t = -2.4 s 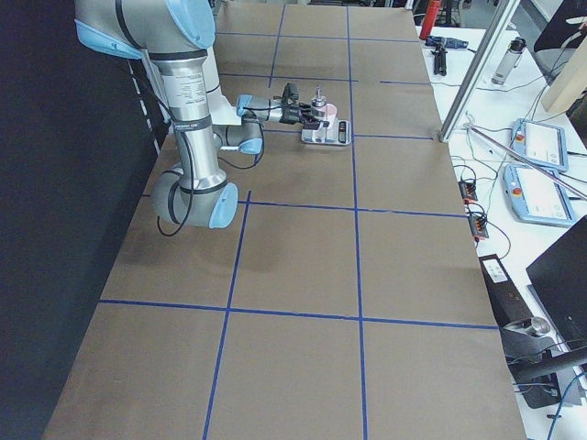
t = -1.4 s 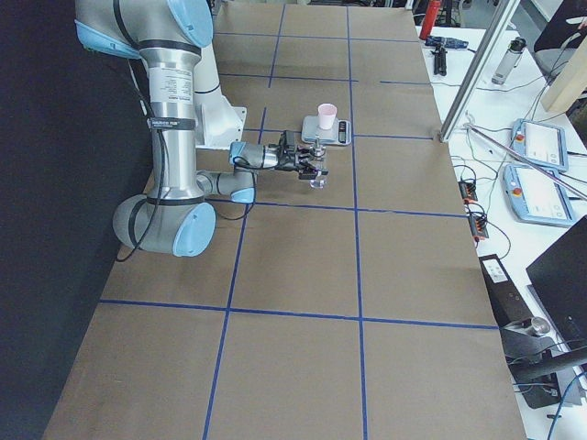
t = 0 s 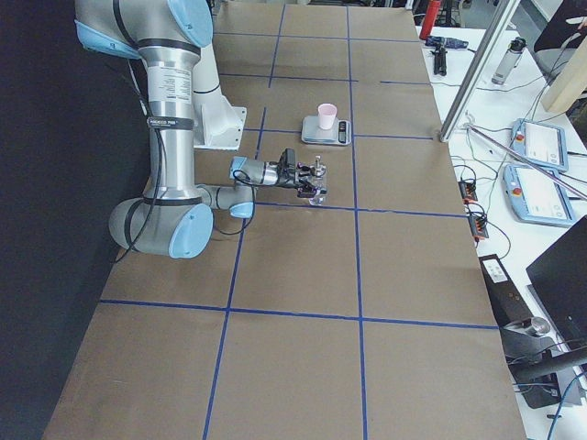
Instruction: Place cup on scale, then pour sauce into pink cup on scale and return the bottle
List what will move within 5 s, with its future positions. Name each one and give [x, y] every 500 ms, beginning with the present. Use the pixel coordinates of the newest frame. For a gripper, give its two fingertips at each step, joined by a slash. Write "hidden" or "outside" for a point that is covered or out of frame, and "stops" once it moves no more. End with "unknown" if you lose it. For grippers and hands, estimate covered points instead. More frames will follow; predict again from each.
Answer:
robot gripper: [324, 180]/[326, 192] [324, 180]/[325, 192] [323, 181]/[325, 194] [322, 180]/[324, 195] [322, 179]/[323, 197] [320, 178]/[322, 198] [312, 178]/[314, 198] [305, 179]/[306, 199] [296, 183]/[299, 204] [295, 189]/[299, 212] [303, 196]/[307, 220]

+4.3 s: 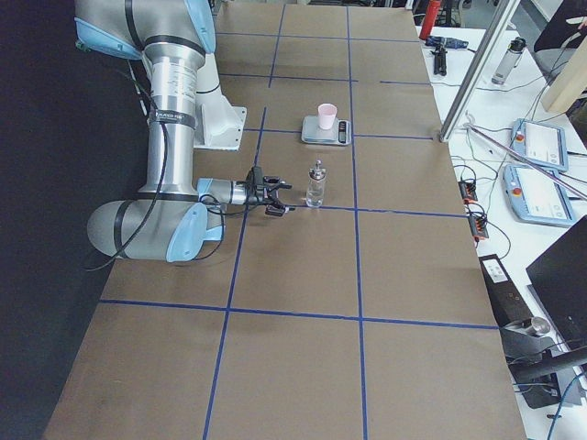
robot gripper: [292, 186]/[294, 208] [299, 193]/[303, 216] [312, 205]/[318, 230] [339, 230]/[346, 257] [351, 259]/[356, 284] [354, 286]/[357, 309] [324, 300]/[324, 323] [300, 311]/[297, 335] [296, 311]/[293, 335] stops

